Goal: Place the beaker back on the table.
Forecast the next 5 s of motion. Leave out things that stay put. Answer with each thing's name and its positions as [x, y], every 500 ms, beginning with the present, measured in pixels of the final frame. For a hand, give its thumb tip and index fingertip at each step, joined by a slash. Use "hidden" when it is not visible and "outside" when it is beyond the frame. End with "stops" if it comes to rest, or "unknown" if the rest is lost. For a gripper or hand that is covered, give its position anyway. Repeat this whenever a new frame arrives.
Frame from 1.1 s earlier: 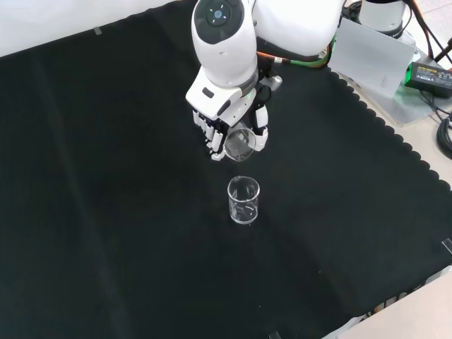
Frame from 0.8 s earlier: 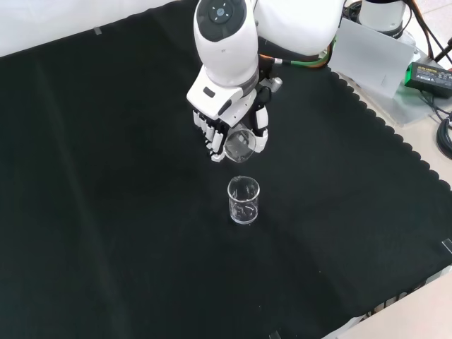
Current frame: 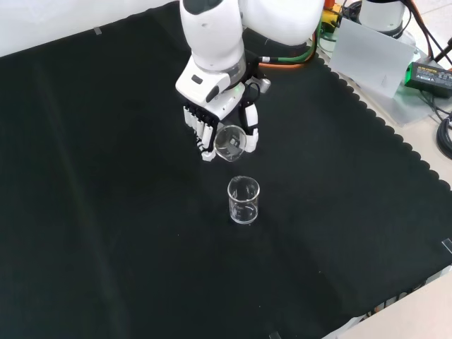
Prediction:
clear glass beaker: [230, 142] [224, 143] [217, 142] [210, 143] [207, 147] [204, 151] [202, 154] [200, 155] [199, 156] [199, 161] [200, 165]
white five-fingered robot hand: [249, 149]/[208, 158] [243, 150]/[203, 160] [237, 150]/[197, 158] [230, 151]/[191, 158] [227, 155]/[188, 161] [224, 159]/[186, 165] [222, 162]/[184, 167] [219, 162]/[182, 166] [218, 164]/[181, 167] [219, 169]/[181, 171] [220, 171]/[182, 175]

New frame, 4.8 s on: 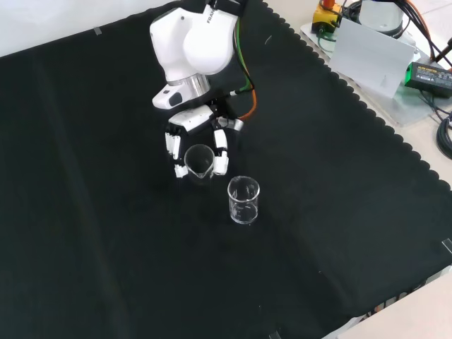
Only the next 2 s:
clear glass beaker: [200, 165] [201, 165] [199, 170] [198, 174] [198, 174]
white five-fingered robot hand: [219, 172]/[182, 174] [221, 171]/[184, 175] [219, 171]/[179, 176] [217, 168]/[175, 172] [217, 158]/[174, 161]

